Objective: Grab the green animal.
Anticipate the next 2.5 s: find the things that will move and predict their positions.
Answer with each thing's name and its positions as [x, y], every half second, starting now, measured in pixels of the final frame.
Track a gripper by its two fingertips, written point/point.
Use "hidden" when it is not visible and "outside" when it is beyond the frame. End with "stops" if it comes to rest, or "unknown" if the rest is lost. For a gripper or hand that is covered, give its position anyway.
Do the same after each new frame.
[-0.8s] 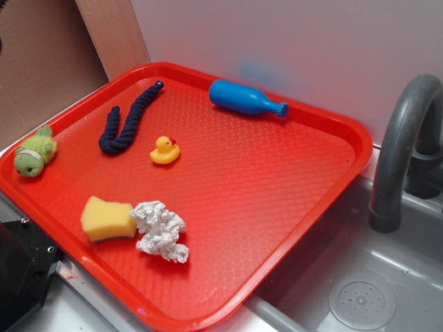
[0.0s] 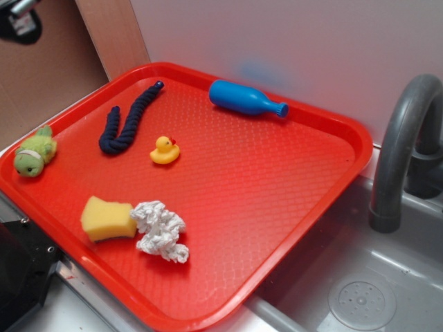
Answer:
robot's right gripper: outside/[24, 35] outside/[33, 29] outside/[22, 75] [7, 118]/[53, 123] [36, 141]/[62, 146] [44, 132]/[57, 135]

